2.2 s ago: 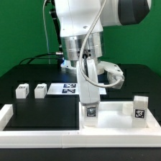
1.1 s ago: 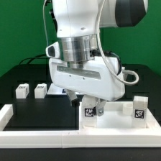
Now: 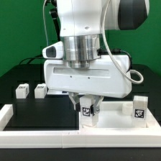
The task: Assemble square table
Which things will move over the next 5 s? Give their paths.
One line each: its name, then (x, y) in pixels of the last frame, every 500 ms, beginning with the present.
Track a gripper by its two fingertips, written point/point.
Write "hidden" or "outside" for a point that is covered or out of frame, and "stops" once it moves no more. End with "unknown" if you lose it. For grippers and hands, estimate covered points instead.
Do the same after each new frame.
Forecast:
gripper: (81, 111)/(92, 113) (83, 110)/(88, 114) (88, 109)/(84, 115) (89, 108)/(87, 117) (84, 108)/(95, 117) (78, 109)/(103, 113) (84, 110)/(93, 113) (82, 109)/(85, 114) (85, 108)/(81, 114) (89, 108)/(82, 114) (95, 104)/(89, 117)

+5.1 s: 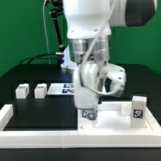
gripper: (98, 104)/(96, 117) (89, 104)/(101, 116) (79, 106)/(100, 114) (86, 108)/(93, 113) (84, 107)/(85, 113) (88, 107)/(84, 113) (91, 105)/(84, 114) (98, 95)/(90, 107) (100, 92)/(92, 104) (99, 92)/(93, 104) (90, 87)/(99, 96)

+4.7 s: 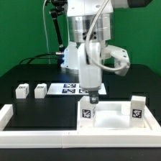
white square tabletop: (113, 119) (113, 119) (113, 119) (113, 119) (113, 119) (113, 119) (113, 119) (113, 119) (113, 118) (113, 118) (100, 116)
white table leg: (88, 113) (88, 113) (88, 113) (88, 113) (88, 113) (88, 113) (88, 113) (89, 112) (90, 112) (90, 112) (84, 110)
white table leg: (137, 112) (137, 112) (137, 112) (137, 112) (137, 112) (137, 112) (137, 112) (138, 112) (139, 111) (139, 111) (128, 106)
gripper: (96, 90)/(95, 101) (87, 88)/(100, 96) (86, 86)/(112, 91) (78, 90)/(106, 93) (72, 94)/(99, 95) (65, 114)/(91, 115) (67, 120)/(92, 121) (75, 120)/(84, 120) (78, 120)/(80, 120) (78, 120)/(80, 120) (64, 119)/(66, 119)

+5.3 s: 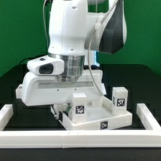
white square tabletop: (90, 114) (95, 112) (86, 111) (80, 108) (77, 110) (78, 111) (78, 111) (81, 113) (87, 115) (87, 117) (100, 117)
white table leg: (79, 109) (97, 106) (96, 104) (102, 99) (98, 96) (102, 95) (105, 95) (111, 96) (115, 98) (110, 97) (119, 97)
white table leg: (119, 102) (126, 98) (116, 95) (104, 91) (84, 91) (81, 91) (78, 91) (76, 91) (74, 94) (68, 97) (78, 94)
gripper: (60, 119)/(63, 119) (72, 119)/(74, 119) (70, 119)/(71, 119) (77, 119)/(77, 118) (79, 120)/(79, 119) (108, 120)/(107, 119) (108, 119)/(106, 118) (102, 120)/(100, 119) (123, 118)/(121, 117) (119, 119)/(117, 118) (132, 119)/(130, 118)

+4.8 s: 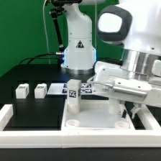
white square tabletop: (96, 117) (103, 116) (103, 116) (102, 118) stops
white table leg: (115, 97) (121, 96) stops
white table leg: (74, 95) (80, 93) (80, 93) (79, 96) stops
gripper: (128, 118)/(125, 118) (136, 118)/(133, 117) (135, 118)/(128, 117) (134, 120)/(112, 114) (134, 121)/(110, 114) (129, 94)/(104, 85) (99, 82)/(73, 70) (96, 82)/(75, 72) (67, 72)/(57, 63) (64, 71)/(61, 65) (43, 80)/(52, 75)

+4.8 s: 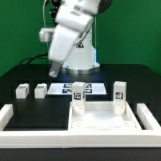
white table leg: (41, 91) (41, 91) (41, 91) (41, 91) (41, 91) (41, 91) (41, 91) (42, 91) (44, 91) (45, 91) (42, 67)
gripper: (55, 74)/(58, 69) (33, 82)/(47, 77) (31, 82)/(50, 80) (24, 85)/(45, 84) (28, 85)/(49, 84) (29, 87)/(49, 86) (31, 90)/(50, 89) (34, 91)/(53, 90) (40, 91)/(48, 91) (40, 91)/(48, 91) (36, 69)/(45, 68)

